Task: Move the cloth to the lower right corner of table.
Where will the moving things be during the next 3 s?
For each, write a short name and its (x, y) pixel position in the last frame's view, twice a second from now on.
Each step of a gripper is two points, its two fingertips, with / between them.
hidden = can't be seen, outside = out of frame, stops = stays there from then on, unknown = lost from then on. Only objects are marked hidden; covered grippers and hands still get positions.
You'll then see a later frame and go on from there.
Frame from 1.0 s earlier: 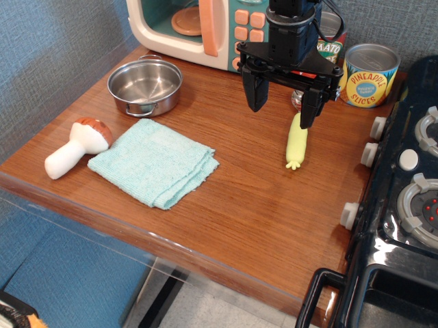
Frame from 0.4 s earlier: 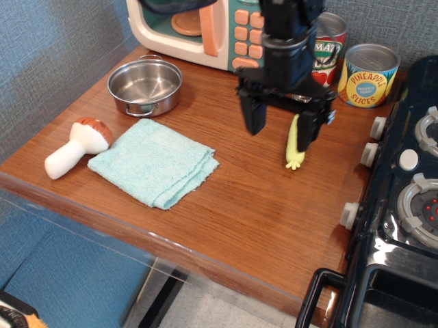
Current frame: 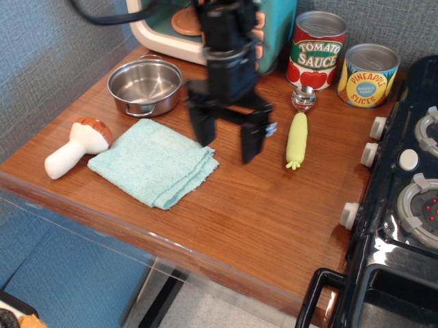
light blue folded cloth: (155, 163) (155, 163) (155, 163) (161, 169) (171, 180) (235, 201) (287, 210)
black robot gripper: (205, 146)/(247, 163) (140, 151)/(175, 175) (113, 152)/(147, 175) (117, 165)/(153, 186) (125, 179)/(166, 199) (189, 195)/(232, 219) (240, 204)/(285, 228)

